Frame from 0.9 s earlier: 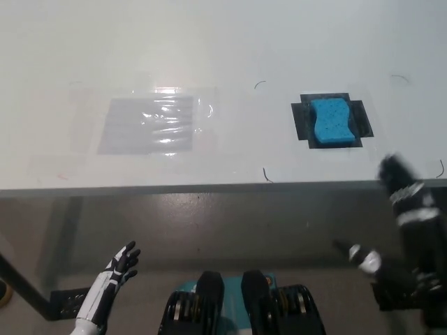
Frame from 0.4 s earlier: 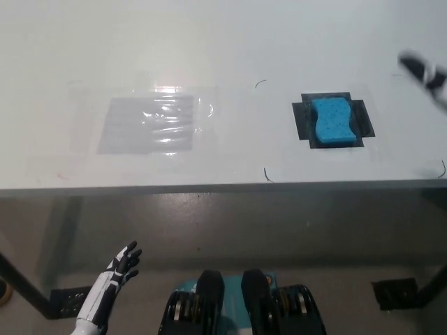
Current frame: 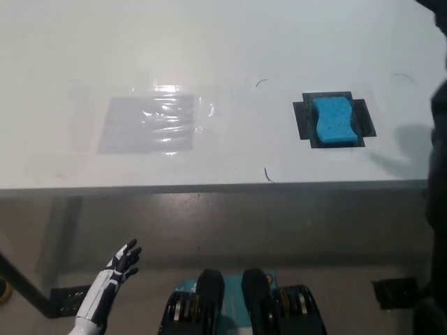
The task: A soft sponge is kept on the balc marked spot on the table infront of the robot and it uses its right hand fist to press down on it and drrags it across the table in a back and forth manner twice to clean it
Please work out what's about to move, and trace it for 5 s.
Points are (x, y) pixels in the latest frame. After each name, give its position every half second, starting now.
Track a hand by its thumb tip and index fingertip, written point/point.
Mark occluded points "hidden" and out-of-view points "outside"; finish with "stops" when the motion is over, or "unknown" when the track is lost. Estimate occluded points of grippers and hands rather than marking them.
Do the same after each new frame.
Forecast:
blue sponge: (334, 120) (334, 120) (334, 120) (334, 120) (332, 122) (311, 125) (257, 135) (241, 137) (325, 127) (427, 133) (445, 134)
left hand: (126, 255)/(135, 239) (128, 256)/(137, 241) (129, 258)/(139, 242) (135, 259)/(145, 242) (141, 257)/(151, 240) (144, 253)/(153, 236) (144, 251)/(152, 233) (142, 251)/(151, 233) (141, 251)/(149, 232) (136, 249)/(145, 231) (135, 246)/(143, 229)
right hand: outside outside (302, 52)/(330, 55) (300, 79)/(329, 83) (301, 105)/(325, 104) (279, 109)/(308, 107) (220, 118)/(256, 115) (204, 122)/(240, 116) (298, 115)/(328, 107) (400, 112)/(427, 109) (415, 110)/(446, 110)

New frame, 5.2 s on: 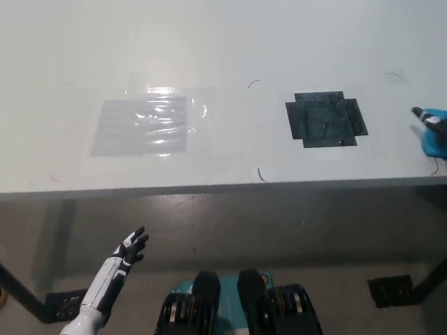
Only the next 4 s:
blue sponge: (444, 133) (355, 126) (319, 127) (323, 123) stops
left hand: (135, 246)/(143, 228) (135, 245)/(143, 227) (135, 246)/(143, 228) (134, 250)/(142, 234) (133, 254)/(142, 238) (133, 253)/(142, 236) (133, 249)/(140, 233) (131, 246)/(138, 229) (131, 246)/(138, 229)
right hand: (413, 110)/(446, 110) (330, 111)/(362, 106) (288, 110)/(324, 107) (290, 97)/(314, 65) (299, 56)/(346, 4) (308, 149)/(355, 80) (313, 305)/(355, 231) (304, 299)/(341, 231) (305, 298)/(341, 231)

